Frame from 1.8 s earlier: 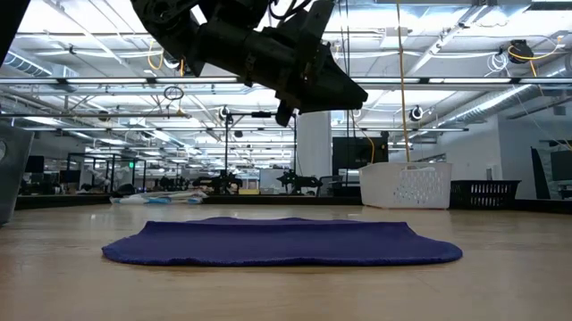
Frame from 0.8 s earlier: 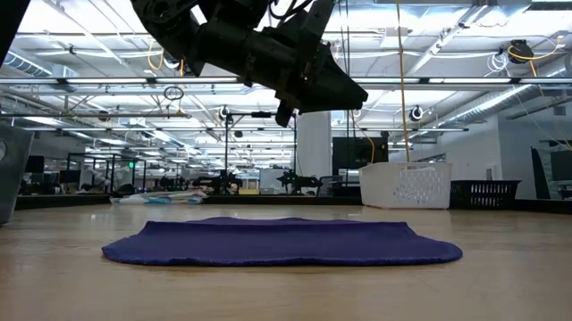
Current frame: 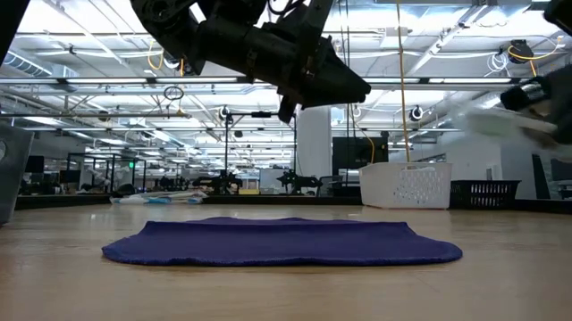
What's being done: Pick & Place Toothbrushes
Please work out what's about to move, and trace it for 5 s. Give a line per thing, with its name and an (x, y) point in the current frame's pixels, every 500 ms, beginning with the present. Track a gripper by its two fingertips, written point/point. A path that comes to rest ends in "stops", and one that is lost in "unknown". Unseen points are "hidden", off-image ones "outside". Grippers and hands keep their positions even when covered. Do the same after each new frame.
green wrapped toothbrush: (523, 131) (478, 68) (446, 49) (417, 42) (394, 35) (395, 36) (398, 38) (399, 38) (365, 45) (267, 49) (171, 46)
robot's left gripper: (364, 95)/(368, 88) (368, 81)/(372, 74) (372, 61)/(376, 54) (376, 34)/(379, 25) (376, 30)/(380, 22) (376, 24)/(379, 15) (392, 32)/(397, 24) (396, 28)/(397, 26) (387, 48)/(387, 48) (275, 56)/(275, 55) (170, 69)/(170, 68)
robot's right gripper: (549, 160)/(543, 161) (435, 63)/(434, 64) (392, 9)/(392, 11) (374, 3)/(374, 5) (365, 9)/(365, 11) (365, 8)/(364, 10) (364, 10)/(364, 12) (363, 12)/(363, 16) (364, 9)/(362, 23) (369, 16)/(367, 30) (369, 18)/(366, 31)

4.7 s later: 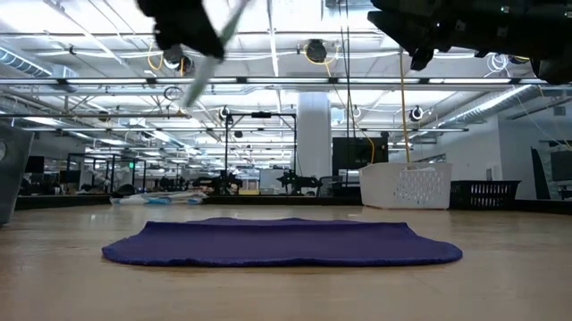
green wrapped toothbrush: (217, 49) (141, 45) (64, 40) (9, 34) (3, 42) (3, 62) hidden hidden hidden hidden hidden
robot's left gripper: (226, 58)/(226, 58) (127, 75)/(127, 75) (3, 74)/(3, 74) outside outside outside outside outside (70, 116)/(72, 124) (142, 144)/(144, 149) (171, 156)/(177, 158)
robot's right gripper: (369, 16)/(367, 29) (368, 18)/(366, 31) (368, 21)/(366, 32) (367, 23)/(366, 34) (367, 25)/(365, 35) (367, 27)/(365, 38) (366, 28)/(365, 38) (367, 28)/(365, 37) (366, 29)/(365, 39) (365, 35)/(364, 44) (365, 36)/(364, 45)

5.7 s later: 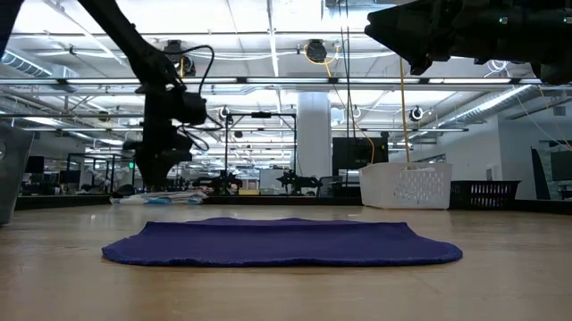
blue wrapped toothbrush: (156, 200) (156, 200) (156, 201) (156, 191) (158, 180) (167, 190) (170, 201) (170, 202) (171, 202) (171, 202) (175, 198)
robot's left gripper: (150, 188)/(158, 191) (144, 199)/(151, 202) (146, 200)/(148, 201) (144, 194)/(144, 194) (153, 171)/(153, 171) (174, 148)/(174, 148) (181, 150)/(181, 150) (167, 191)/(170, 193) (165, 198)/(166, 203) (163, 204)/(167, 207) (167, 207)/(168, 208)
robot's right gripper: (366, 34)/(364, 42) (365, 35)/(364, 43) (362, 42)/(361, 50) (361, 42)/(361, 50) (358, 49)/(358, 56) (357, 54)/(358, 61) (357, 56)/(357, 64) stops

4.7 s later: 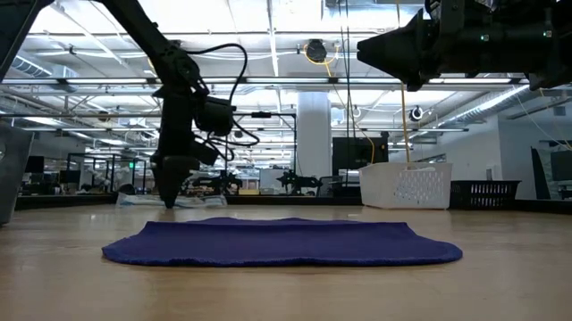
blue wrapped toothbrush: (172, 202) (177, 195) (220, 154) (280, 95) (327, 50) (340, 52) (352, 53) (361, 63) (369, 76) (390, 98) (405, 117)
robot's left gripper: (164, 206)/(168, 209) (169, 205)/(169, 205) (212, 164)/(213, 164) (295, 81)/(296, 81) (334, 58)/(335, 57) (354, 59)/(354, 59) (356, 52)/(356, 50) (366, 71)/(369, 66) (362, 79)/(366, 74) (361, 95)/(365, 90) (367, 87)/(370, 81)
robot's right gripper: (357, 61)/(357, 68) (357, 61)/(357, 68) (357, 61)/(357, 68) (357, 56)/(357, 64) (356, 50)/(356, 59) (354, 55)/(356, 63) (351, 46)/(352, 54) (350, 67)/(350, 68) (357, 72)/(358, 73) (379, 96)/(380, 96) (398, 117)/(399, 117)

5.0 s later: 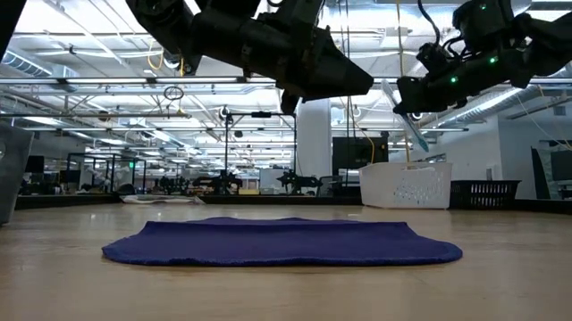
blue wrapped toothbrush: (405, 117) (417, 128) (414, 148) (402, 180) stops
robot's right gripper: (398, 117)/(399, 117) (410, 125)/(411, 125) (409, 140)/(415, 139) (395, 141)/(403, 141) (398, 124)/(395, 130) (521, 88)/(495, 105) outside outside outside outside outside

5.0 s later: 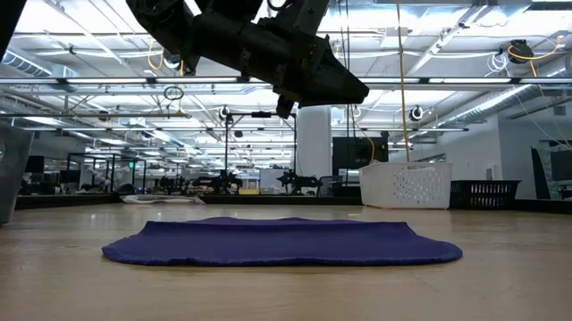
white and green wrapped toothbrush: hidden (523, 120) (450, 59) (428, 36) (404, 35) (396, 37) (395, 40) (394, 43) (387, 51) (338, 55) (273, 49)
robot's left gripper: (362, 96)/(366, 91) (363, 95)/(366, 90) (366, 87)/(369, 82) (371, 65)/(375, 60) (374, 40)/(378, 33) (381, 40)/(385, 33) (387, 37)/(391, 30) (386, 31)/(388, 28) (386, 33)/(386, 33) (351, 47)/(352, 46) (234, 32)/(234, 32)
robot's right gripper: outside (504, 133)/(504, 133) (393, 50)/(393, 50) (382, 2)/(382, 2) (366, 9)/(366, 9) (363, 13)/(363, 13) (362, 16)/(362, 16) (362, 18)/(362, 18) (361, 21)/(361, 22) (367, 11)/(366, 23) (379, 29)/(377, 40)

